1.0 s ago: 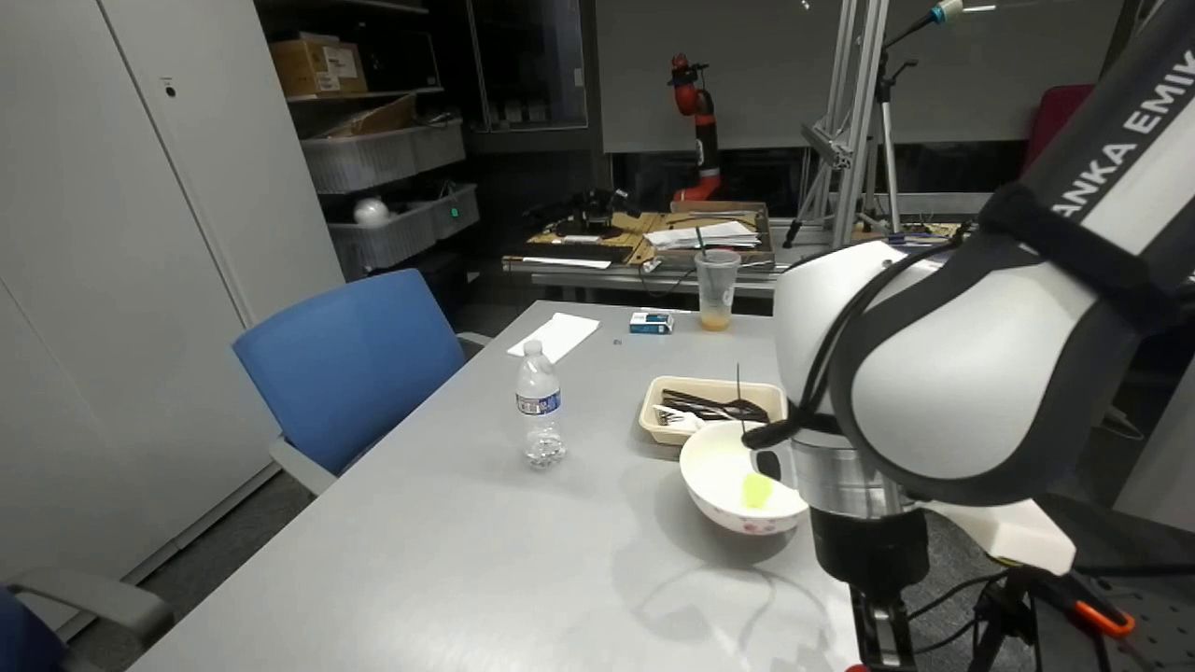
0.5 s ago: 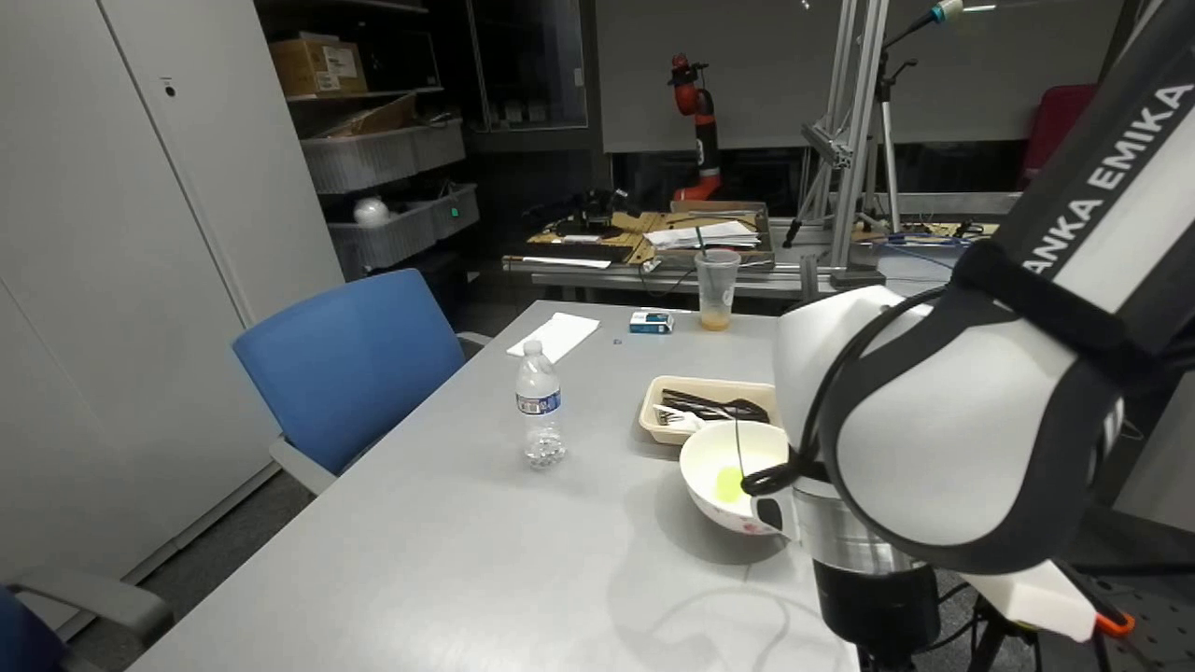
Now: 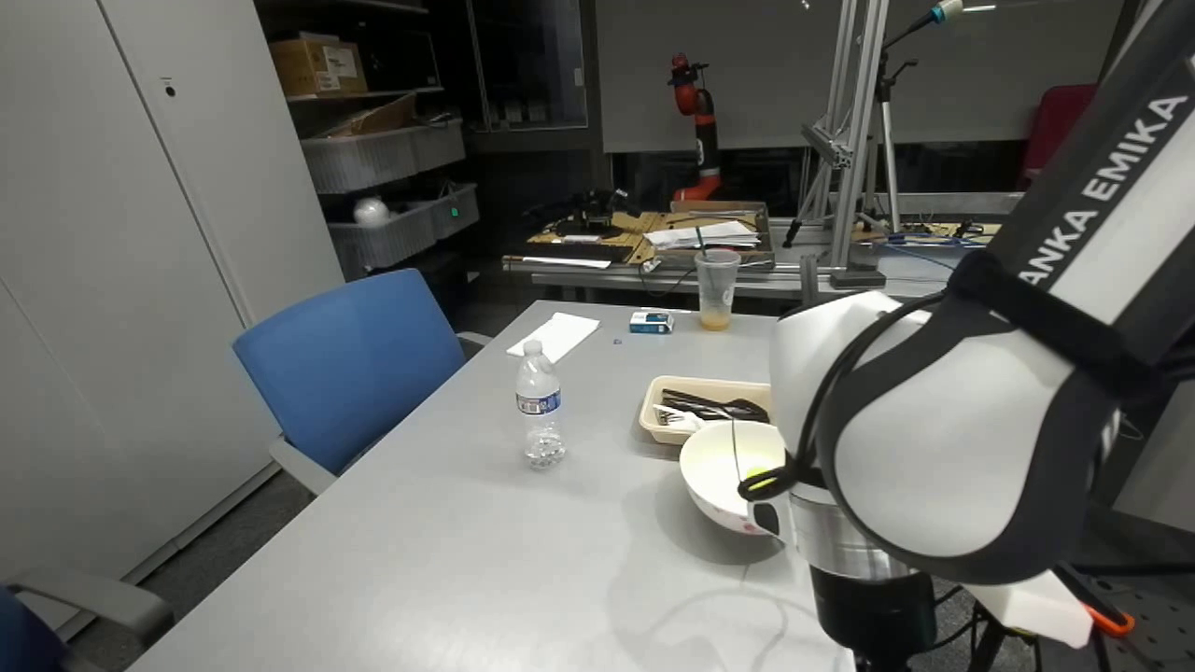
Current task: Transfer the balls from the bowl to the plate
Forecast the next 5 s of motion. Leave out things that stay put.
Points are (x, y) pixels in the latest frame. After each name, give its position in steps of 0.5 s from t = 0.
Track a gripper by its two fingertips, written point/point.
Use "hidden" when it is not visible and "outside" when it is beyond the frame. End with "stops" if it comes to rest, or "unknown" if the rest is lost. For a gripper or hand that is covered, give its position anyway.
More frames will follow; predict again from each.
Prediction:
yellow-green ball: (758, 485) (734, 485) (741, 488) (750, 491) (736, 480) (741, 483) (741, 482) (742, 482) (747, 482) stops
gripper: outside (861, 644)/outside (816, 515)/(834, 595) (804, 429)/(806, 488) (791, 427)/(780, 476) (763, 432)/(742, 473) (759, 442)/(733, 479) (764, 459)/(737, 495) (765, 469)/(737, 506) (759, 487)/(745, 506) (757, 485)/(745, 501)

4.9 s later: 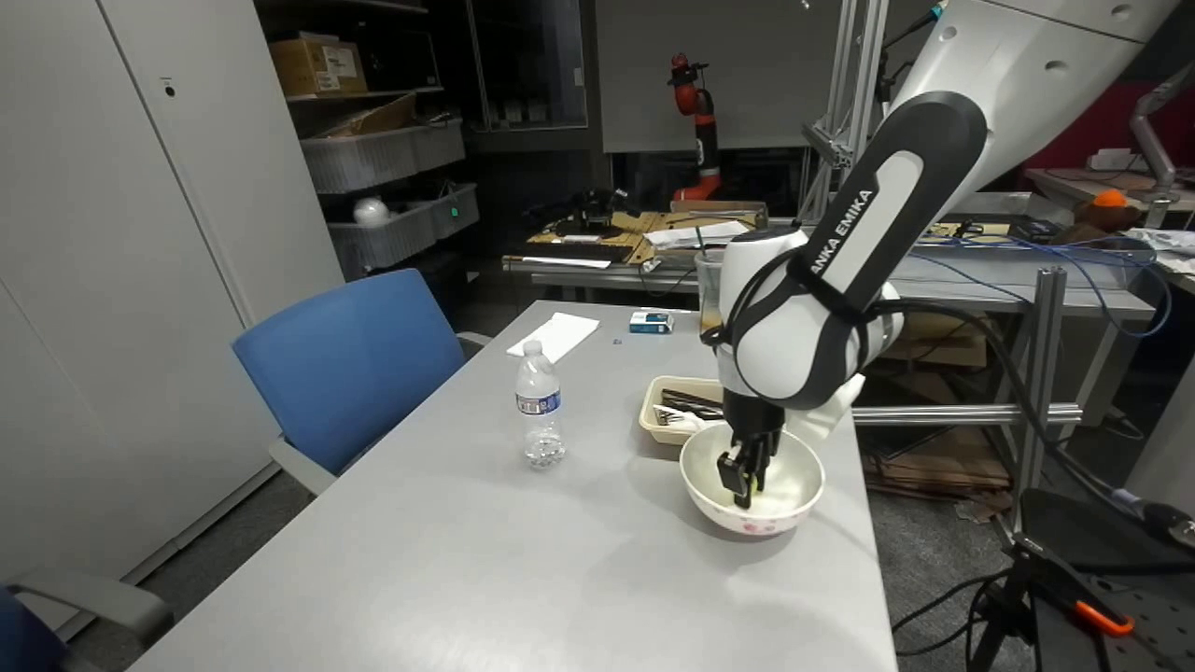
yellow-green ball: (749, 483) (761, 462) (783, 470) (807, 538) (852, 640) hidden hidden hidden hidden hidden hidden
gripper: (757, 488)/(745, 503) (770, 469)/(759, 485) (796, 464)/(789, 483) (816, 532)/(815, 558) (870, 650)/outside outside outside outside (816, 572)/(827, 653) (818, 460)/(827, 523) (825, 441)/(834, 500)

